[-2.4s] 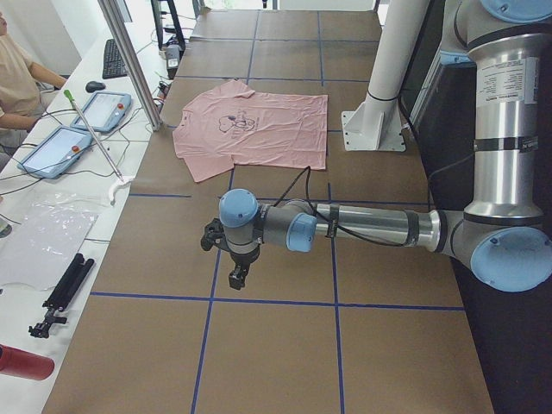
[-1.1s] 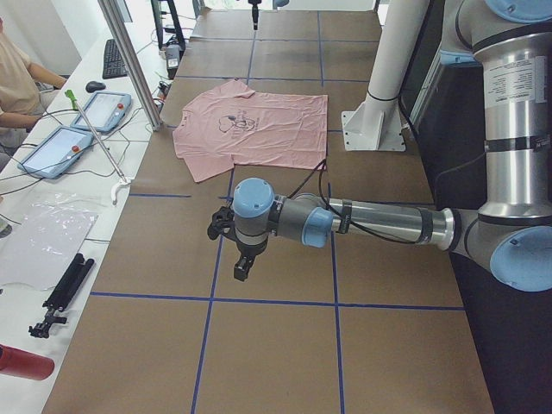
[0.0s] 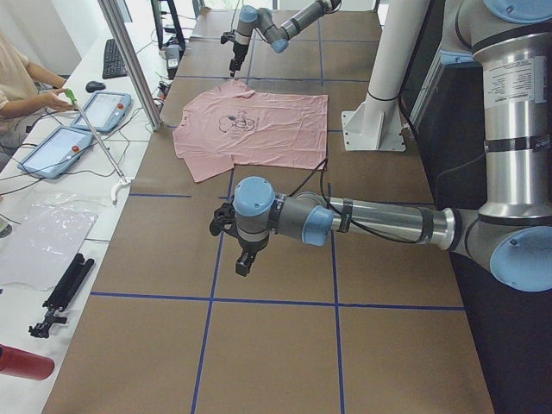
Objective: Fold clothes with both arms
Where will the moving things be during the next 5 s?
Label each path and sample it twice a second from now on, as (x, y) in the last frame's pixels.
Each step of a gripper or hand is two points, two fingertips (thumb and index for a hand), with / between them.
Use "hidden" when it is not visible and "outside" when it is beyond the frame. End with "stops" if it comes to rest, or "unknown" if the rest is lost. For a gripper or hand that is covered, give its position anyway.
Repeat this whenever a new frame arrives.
human hand on the left: (66, 91)/(73, 107) (65, 90)/(71, 102) (60, 93)/(66, 101) (49, 105)/(53, 110) (42, 112)/(46, 115) (43, 112)/(47, 115) (43, 112)/(48, 115) (44, 111)/(49, 114) (49, 106)/(53, 111) outside outside
robot's left gripper: (246, 270)/(260, 244) (247, 268)/(261, 242) (247, 268)/(261, 242) (247, 267)/(261, 241) (247, 266)/(261, 240) (246, 263)/(260, 237) (237, 233)/(248, 209) (224, 193)/(229, 173) (214, 183)/(217, 165) (202, 187)/(204, 172) (198, 188)/(200, 176)
robot's right gripper: (233, 79)/(238, 73) (233, 83)/(239, 77) (234, 84)/(237, 80) (235, 83)/(235, 83) (231, 95)/(231, 95) (224, 106)/(225, 106) (225, 104)/(230, 99) (245, 84)/(251, 80) (262, 71)/(267, 68) stops

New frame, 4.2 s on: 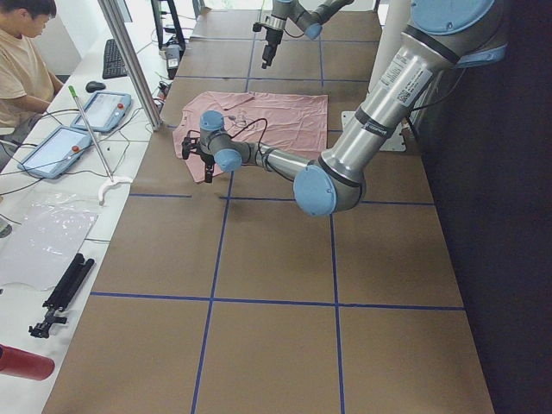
human hand on the left: (50, 104)/(54, 110) outside outside outside outside (57, 86)/(62, 90) (58, 81)/(63, 86) stops
human hand on the right: (60, 88)/(65, 91) (63, 81)/(68, 84) (65, 74)/(71, 76) (65, 72)/(72, 73) (64, 72)/(72, 72) (64, 72)/(72, 72) (63, 72)/(70, 74) stops
robot's left gripper: (209, 183)/(211, 166) (200, 188)/(203, 174) (197, 187)/(198, 178) (197, 184)/(198, 179) (197, 178)/(197, 178) (202, 162)/(202, 161) (213, 140)/(213, 140) (209, 136)/(209, 135) (206, 137)/(206, 134) (228, 129)/(228, 115) (245, 122)/(244, 108)
robot's right gripper: (264, 71)/(269, 68) (264, 71)/(269, 68) (264, 71)/(269, 68) (264, 71)/(269, 68) (264, 71)/(269, 68) (266, 73)/(270, 70) (266, 76)/(271, 73) (268, 79)/(272, 75) (268, 79)/(272, 76) (274, 85)/(278, 82) (297, 98)/(303, 95)

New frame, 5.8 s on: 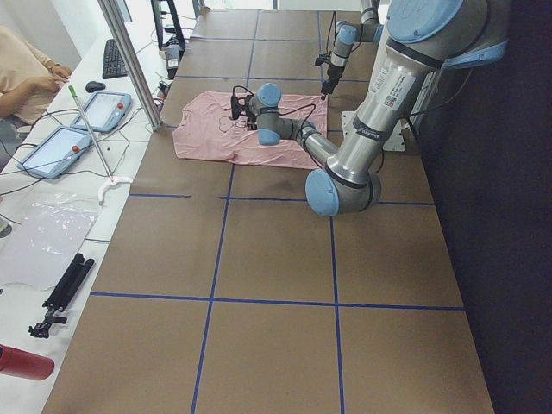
human hand on the left: (60, 78)/(66, 84) (60, 78)/(66, 84) (61, 79)/(65, 84) (64, 79)/(64, 85) (67, 79)/(62, 87) (69, 77)/(68, 81) (72, 75)/(76, 73) (76, 74)/(84, 71) (85, 77)/(93, 80) (90, 79)/(99, 84) (93, 81)/(103, 86)
human hand on the right: (63, 72)/(70, 76) (63, 72)/(70, 76) (55, 64)/(61, 67) (31, 41)/(33, 39) (8, 19)/(5, 11) (14, 25)/(9, 17) (26, 38)/(20, 31) (39, 52)/(33, 48) (54, 68)/(48, 71) (62, 75)/(63, 76) (66, 76)/(74, 72)
robot's left gripper: (247, 126)/(245, 112) (246, 126)/(245, 112) (247, 126)/(245, 112) (263, 130)/(260, 116) (309, 150)/(303, 137) (333, 169)/(325, 160) (332, 168)/(326, 159) (327, 166)/(320, 157) (326, 171)/(319, 161) (324, 168)/(321, 164) (323, 164)/(323, 164)

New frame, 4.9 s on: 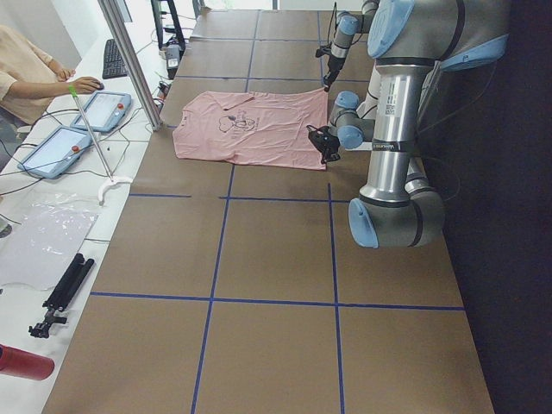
pink t-shirt: (252, 129) (252, 129) (252, 129) (252, 129) (253, 128) (261, 125) (267, 122) (261, 124) (254, 125) (245, 124) (242, 125)
human hand on the right: (66, 76)/(74, 72) (66, 76)/(74, 72) (66, 76)/(74, 72) (66, 76)/(74, 72) (66, 75)/(74, 72) (66, 75)/(74, 72) (65, 75)/(73, 72) (61, 75)/(64, 77) (59, 74)/(57, 81) stops
robot's left gripper: (323, 164)/(323, 164) (325, 169)/(321, 164) (329, 172)/(320, 160) (328, 172)/(320, 163) (323, 168)/(323, 167) (324, 156)/(324, 156) (344, 141)/(344, 140) (335, 137)/(334, 137) (294, 146)/(294, 146) (261, 140)/(261, 140) (240, 139)/(240, 139)
robot's right gripper: (326, 93)/(326, 93) (326, 93)/(326, 93) (326, 93)/(326, 93) (326, 93)/(326, 93) (326, 93)/(326, 92) (327, 91)/(327, 91) (334, 79)/(335, 79) (322, 73)/(323, 73) (288, 80)/(288, 80) (254, 73)/(254, 73) (237, 71)/(237, 71)

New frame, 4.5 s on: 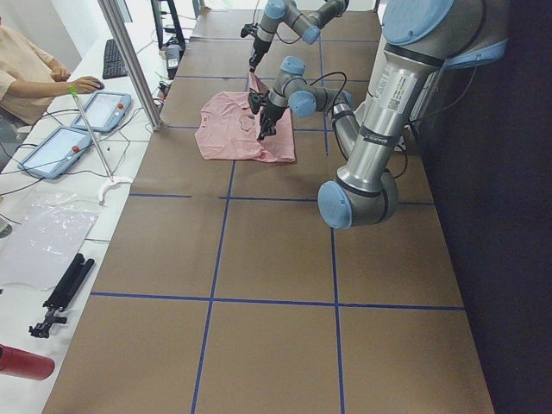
robot's left gripper: (265, 141)/(265, 141) (241, 139)/(241, 139) (228, 150)/(228, 149) (223, 152)/(223, 151) (219, 150)/(219, 150) (218, 151)/(217, 151) (217, 152)/(217, 151) (217, 155)/(215, 150) (217, 150)/(216, 144) (220, 147)/(218, 140) (221, 149)/(220, 141)
robot's right gripper: (257, 73)/(257, 73) (237, 71)/(237, 71) (229, 82)/(229, 82) (227, 90)/(227, 90) (225, 87)/(225, 87) (225, 83)/(225, 83) (226, 84)/(226, 84) (226, 87)/(227, 86) (223, 89)/(228, 83) (248, 89)/(255, 84) (271, 90)/(278, 84)

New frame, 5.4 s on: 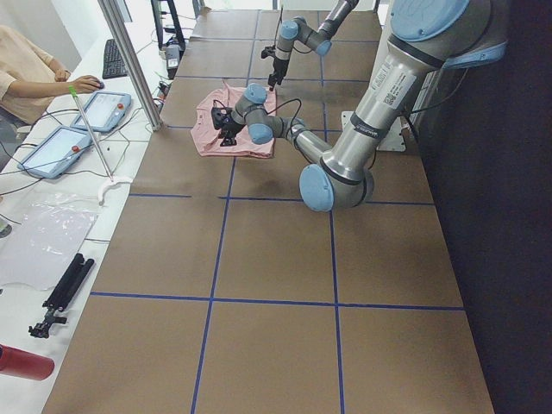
pink t-shirt: (235, 122) (236, 121) (237, 121) (257, 117) (297, 111) (304, 110) stops
human hand on the left: (93, 81)/(103, 85) (93, 81)/(103, 85) (93, 81)/(103, 85) (93, 81)/(103, 85) (93, 81)/(103, 85) (93, 81)/(103, 86) (93, 82)/(102, 86) (81, 75)/(90, 80) (46, 53)/(53, 58) (36, 45)/(42, 47) (28, 39)/(33, 36)
human hand on the right: (60, 75)/(59, 81) (60, 75)/(58, 81) (59, 74)/(57, 80) (59, 74)/(56, 80) (59, 74)/(56, 80) (59, 74)/(56, 80) (59, 74)/(56, 80) (56, 71)/(53, 74) (49, 59)/(42, 53) (41, 51)/(34, 44) (33, 43)/(25, 36)
robot's left gripper: (222, 146)/(221, 139) (223, 145)/(221, 138) (223, 145)/(221, 137) (227, 137)/(226, 130) (238, 127)/(236, 120) (258, 124)/(255, 116) (279, 126)/(276, 116) (292, 139)/(288, 130) (296, 144)/(292, 136) stops
robot's right gripper: (272, 93)/(279, 87) (272, 92)/(276, 89) (274, 90)/(274, 90) (303, 79)/(303, 79) (354, 87)/(355, 85) (338, 88)/(342, 80) (318, 79)/(324, 74) (310, 76)/(317, 72) (306, 78)/(313, 73) stops

